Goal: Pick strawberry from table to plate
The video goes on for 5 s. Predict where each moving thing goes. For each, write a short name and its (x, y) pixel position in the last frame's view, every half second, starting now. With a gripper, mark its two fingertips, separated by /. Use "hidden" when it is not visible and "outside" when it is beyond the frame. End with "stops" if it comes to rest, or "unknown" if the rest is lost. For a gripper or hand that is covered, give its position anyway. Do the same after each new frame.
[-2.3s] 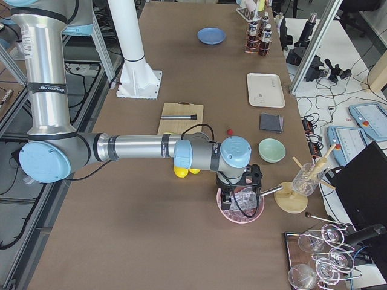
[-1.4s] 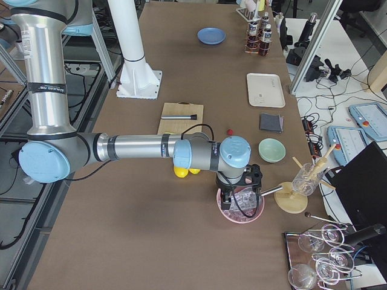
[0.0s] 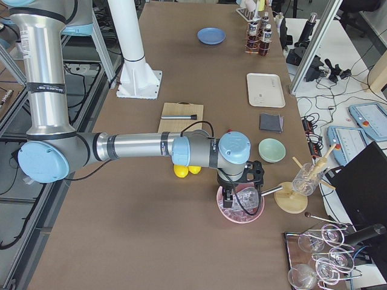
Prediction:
robot's left gripper: outside outside outside outside outside (225, 0)/(224, 4) (224, 12)/(223, 16) (222, 18)/(221, 22) (218, 26)/(217, 30) (217, 28)/(216, 31) (216, 31)/(216, 32)
robot's right gripper: (226, 180)/(226, 203) (227, 176)/(228, 199) (227, 175)/(228, 198) (228, 172)/(230, 194) (233, 158)/(236, 178) (237, 139)/(239, 157) (239, 133)/(240, 151) (240, 127)/(240, 143) stops

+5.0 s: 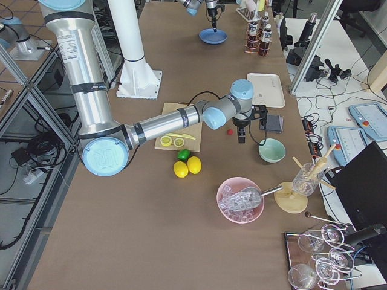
blue plate: (213, 36) (215, 35) (217, 36) (219, 38) (216, 48) (212, 60) (210, 69) (209, 70) (207, 71) (205, 72) (201, 75)
robot's left gripper: (215, 32)/(215, 32) (215, 32)/(215, 32) (220, 26)/(220, 26) (217, 33)/(217, 33) (214, 48)/(214, 48) (208, 59)/(208, 59) (204, 61)/(204, 61) (203, 62)/(203, 62) (203, 62)/(203, 63) (202, 63)/(202, 63) (196, 68)/(196, 68)
robot's right gripper: (241, 126)/(241, 142) (240, 125)/(241, 141) (239, 125)/(240, 141) (234, 122)/(236, 137) (230, 119)/(231, 132) (231, 122)/(233, 135) (231, 126)/(232, 138) (229, 124)/(230, 136) (230, 127)/(230, 136) (231, 129)/(231, 135) (232, 129)/(232, 133)

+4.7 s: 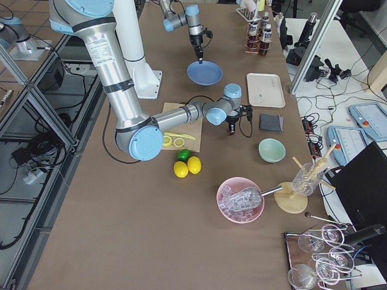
blue plate: (204, 73) (199, 79) (198, 83) stops
red strawberry: (232, 132) (232, 130) (234, 125) (234, 117) (226, 105) (215, 94) (203, 87) (196, 85) stops
robot's left gripper: (200, 65)/(200, 65) (193, 71)/(194, 72) (196, 73)/(196, 74) (206, 63)/(207, 67) (221, 46)/(219, 52) (229, 32)/(227, 38) (226, 17)/(223, 23) (224, 8)/(221, 15) stops
robot's right gripper: (231, 130)/(231, 134) (233, 128)/(233, 132) (235, 125)/(235, 129) (235, 116)/(235, 120) (226, 101)/(226, 105) (216, 90)/(216, 94) (203, 84)/(203, 88) (195, 84)/(195, 87) (197, 84)/(197, 87) stops

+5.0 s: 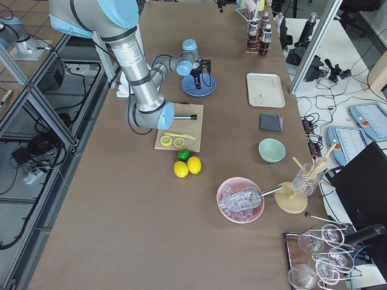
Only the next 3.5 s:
robot's left gripper: (225, 6)/(222, 12) (225, 6)/(222, 12) (225, 5)/(221, 11) outside outside stops
robot's right gripper: (199, 85)/(199, 89) (200, 78)/(200, 87) (209, 76)/(208, 86) (224, 101)/(226, 113) (227, 134)/(231, 150) (222, 167)/(227, 187) (219, 181)/(223, 203) (219, 183)/(222, 205)

